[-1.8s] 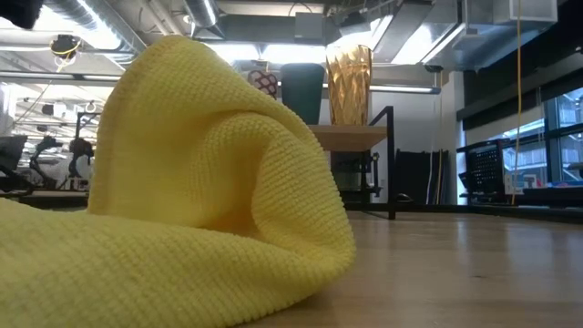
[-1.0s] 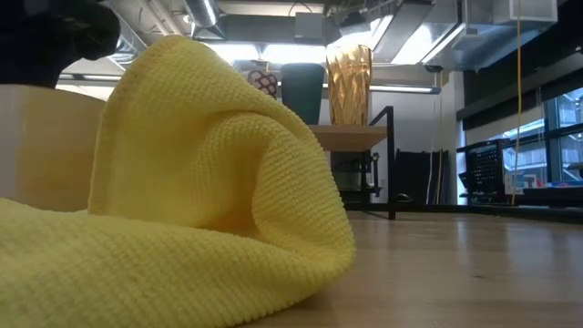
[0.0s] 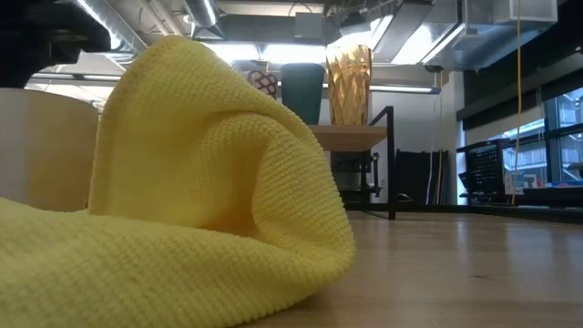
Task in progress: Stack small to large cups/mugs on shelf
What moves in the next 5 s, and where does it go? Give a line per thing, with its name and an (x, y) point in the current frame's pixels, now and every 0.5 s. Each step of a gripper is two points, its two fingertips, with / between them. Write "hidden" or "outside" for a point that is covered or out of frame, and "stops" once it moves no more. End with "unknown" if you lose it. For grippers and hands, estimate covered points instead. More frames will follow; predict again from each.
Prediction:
white mug: (40, 156) (60, 144) (60, 126) (125, 74) (174, 49) (189, 57) hidden hidden hidden hidden hidden
robot's left gripper: outside (32, 130)/(34, 130) (35, 101)/(37, 101) (94, 71)/(95, 70) (156, 45)/(157, 45) (181, 68)/(181, 68) (185, 79)/(186, 79) stops

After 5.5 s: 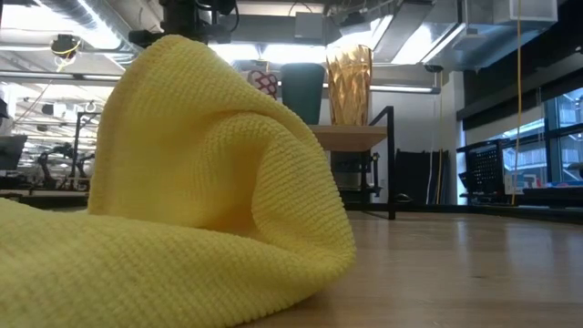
robot's left gripper: (181, 83)/(187, 83) (179, 83)/(185, 83) (178, 81)/(187, 81) (178, 67)/(188, 66) outside outside outside outside (121, 66)/(120, 57) (109, 113)/(108, 104) (99, 135)/(95, 129)

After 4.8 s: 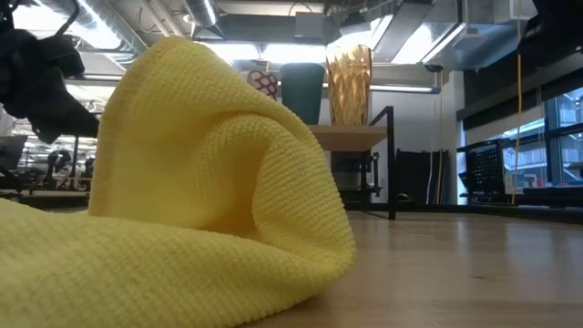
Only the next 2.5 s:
robot's right gripper: outside (542, 19)/(527, 24) stops

